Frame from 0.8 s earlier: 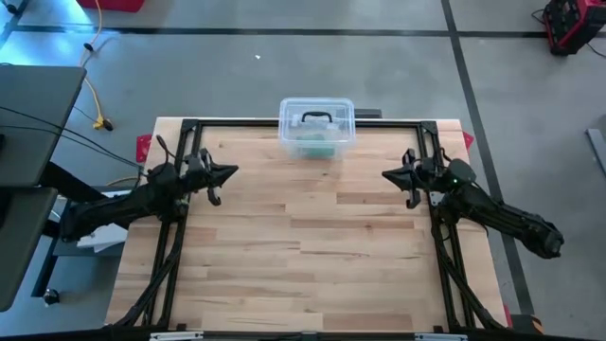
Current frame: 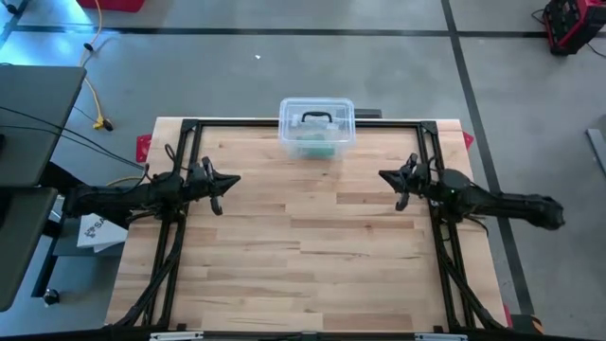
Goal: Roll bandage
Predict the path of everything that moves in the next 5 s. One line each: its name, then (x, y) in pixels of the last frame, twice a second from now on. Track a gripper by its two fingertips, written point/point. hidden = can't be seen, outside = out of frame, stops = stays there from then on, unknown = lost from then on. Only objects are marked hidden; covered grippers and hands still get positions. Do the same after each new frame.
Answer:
robot's left gripper: (240, 177)/(240, 177) (244, 197)/(244, 197) (243, 199)/(243, 200) (244, 199)/(244, 200) (244, 199)/(244, 200) (234, 192)/(234, 192) (228, 189)/(228, 189) (239, 199)/(239, 200) stops
robot's right gripper: (377, 173)/(377, 173) (378, 180)/(378, 180) (378, 182)/(378, 182) (383, 182)/(383, 182) (381, 191)/(381, 191) stops

